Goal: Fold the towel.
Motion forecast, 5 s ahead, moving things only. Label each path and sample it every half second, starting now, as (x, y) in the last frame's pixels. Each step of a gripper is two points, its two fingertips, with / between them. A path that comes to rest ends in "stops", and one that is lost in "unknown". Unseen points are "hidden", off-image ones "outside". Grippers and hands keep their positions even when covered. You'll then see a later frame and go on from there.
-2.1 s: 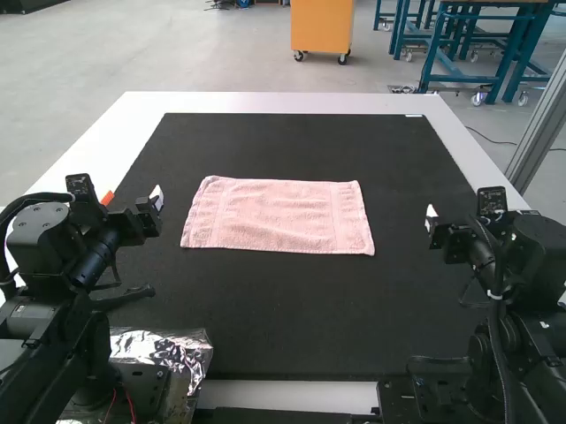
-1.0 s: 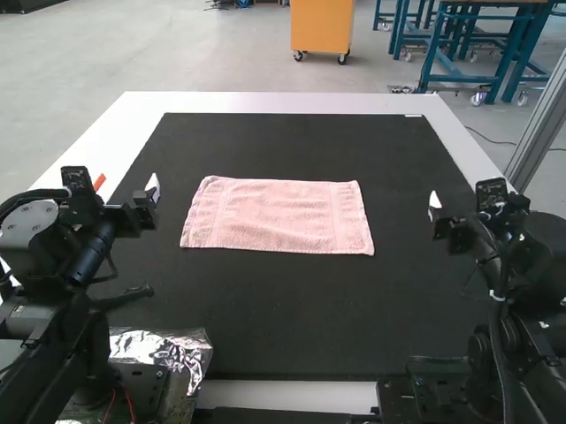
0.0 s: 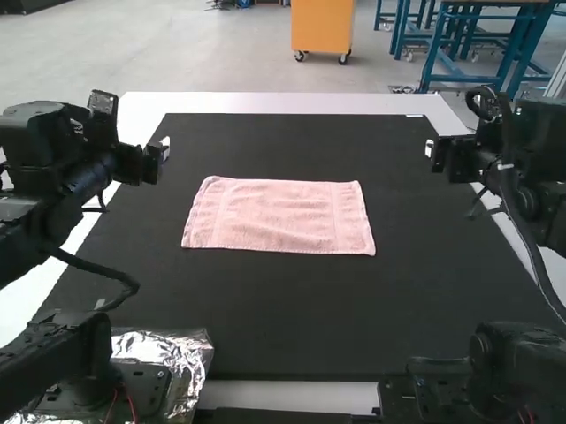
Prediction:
pink towel: (278, 216) (278, 216) (278, 216) (278, 216) (278, 216) (278, 216) (278, 216) (278, 215) (278, 216) (277, 222) (278, 231)
robot's left gripper: (112, 126)/(163, 139) (160, 191)/(198, 189) (169, 184)/(204, 184) (171, 190)/(205, 193) (173, 187)/(206, 189) (175, 191)/(207, 194) (190, 195)/(203, 196) (202, 196)/(202, 196) (200, 184)/(200, 184) (190, 184)/(190, 184) (186, 216)/(186, 216)
robot's right gripper: (433, 143)/(484, 135) (395, 198)/(432, 199) (372, 188)/(405, 186) (361, 203)/(391, 200) (354, 194)/(383, 191) (349, 196)/(377, 191) (357, 196)/(368, 194) (358, 196)/(358, 196) (358, 184)/(358, 184) (369, 196)/(369, 196) (373, 215)/(373, 215)

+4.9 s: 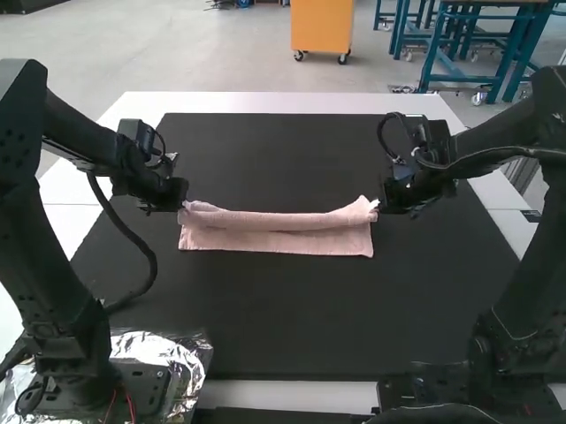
pink towel: (278, 230) (278, 236) (278, 238) (278, 238) (278, 237) (277, 237) (271, 236) (259, 234) (242, 232) (233, 231) (233, 233)
robot's left gripper: (187, 206)/(187, 206) (184, 227)/(184, 227) (151, 215)/(187, 212) (149, 211)/(184, 208) (149, 210)/(185, 206) (150, 209)/(185, 205) (157, 203)/(191, 199) (138, 198)/(174, 191) (116, 203)/(154, 195) stops
robot's right gripper: (373, 207)/(373, 207) (376, 242)/(376, 242) (360, 229)/(390, 229) (359, 232)/(387, 232) (352, 238)/(379, 237) (365, 241)/(365, 241) (367, 223)/(367, 223) (296, 222)/(296, 222) (247, 218)/(247, 218) (217, 221)/(217, 221) (189, 203)/(214, 199)

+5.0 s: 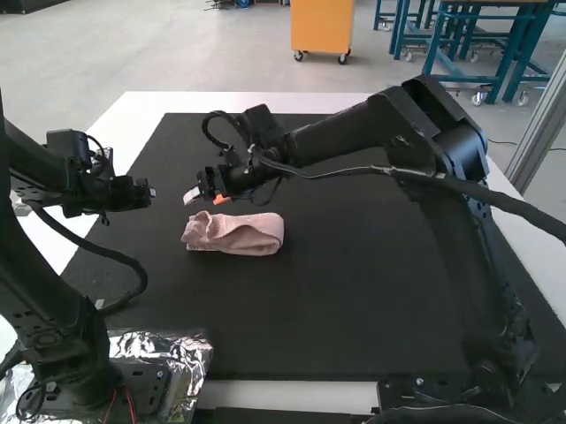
robot's left gripper: (113, 202)/(151, 194) (112, 198)/(150, 190) (112, 197)/(150, 190) (114, 197)/(152, 190) (111, 189)/(150, 182) (111, 153)/(151, 147) (87, 67)/(137, 67) (38, 14)/(99, 11) (37, 83)/(102, 85) (57, 164)/(119, 166) (81, 194)/(135, 193)
robot's right gripper: (189, 203)/(214, 199) (218, 197)/(218, 197) (216, 215)/(216, 215) (213, 222)/(213, 222) (206, 228)/(206, 228) (222, 125)/(248, 129) outside outside (520, 100)/outside (478, 151)/(544, 150) (455, 206)/(510, 207)

